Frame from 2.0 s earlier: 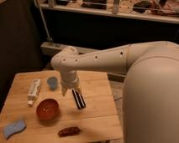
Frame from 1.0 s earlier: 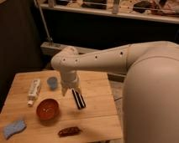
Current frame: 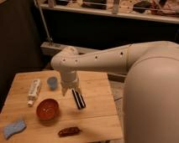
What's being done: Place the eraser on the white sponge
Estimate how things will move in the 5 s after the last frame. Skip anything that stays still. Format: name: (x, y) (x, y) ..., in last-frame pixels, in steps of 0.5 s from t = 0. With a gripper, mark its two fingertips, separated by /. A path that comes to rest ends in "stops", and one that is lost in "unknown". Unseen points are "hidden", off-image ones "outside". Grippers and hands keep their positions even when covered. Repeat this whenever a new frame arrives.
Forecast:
robot's right gripper: (64, 95)/(81, 93) (66, 89)/(82, 86) (64, 86)/(79, 81) (68, 90)/(82, 85) (69, 92)/(82, 87) (68, 94)/(82, 89) (69, 95)/(82, 90) (68, 95)/(81, 90) (69, 96)/(82, 91) (69, 98)/(83, 93) (70, 98)/(81, 94)

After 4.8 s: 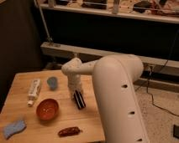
black and white striped eraser: (79, 98) (79, 98) (78, 99) (78, 98) (78, 96) (75, 93) (69, 89) (59, 89) (47, 93) (38, 98) (36, 101)
robot's right gripper: (70, 98)/(82, 94) (69, 98)/(81, 94) (70, 97)/(80, 94) (71, 97)/(79, 94) (71, 93)/(79, 91) (71, 89)/(79, 86) (62, 85)/(71, 81) (48, 87)/(58, 81) (38, 89)/(43, 85) (31, 95)/(36, 91) (27, 98)/(31, 94)

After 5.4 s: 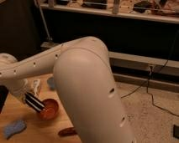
black and white striped eraser: (34, 102) (36, 100) (38, 98) (38, 98) (32, 100) (21, 104) (12, 111) (8, 120) (11, 124) (14, 127) (14, 125)
robot's right gripper: (27, 99)/(31, 95) (33, 98)/(37, 94) (31, 95)/(35, 91) (31, 95)/(35, 91) (30, 95)/(34, 92) (12, 100)/(16, 96) (0, 110)/(4, 105) outside outside/(2, 119) (3, 128)/(6, 123) (3, 127)/(7, 121)

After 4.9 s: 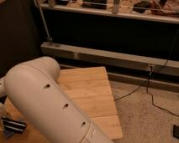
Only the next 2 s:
robot's right gripper: (3, 127)/(7, 121) (3, 127)/(6, 122) (2, 130)/(10, 118) (1, 133)/(17, 113) outside/(16, 112)

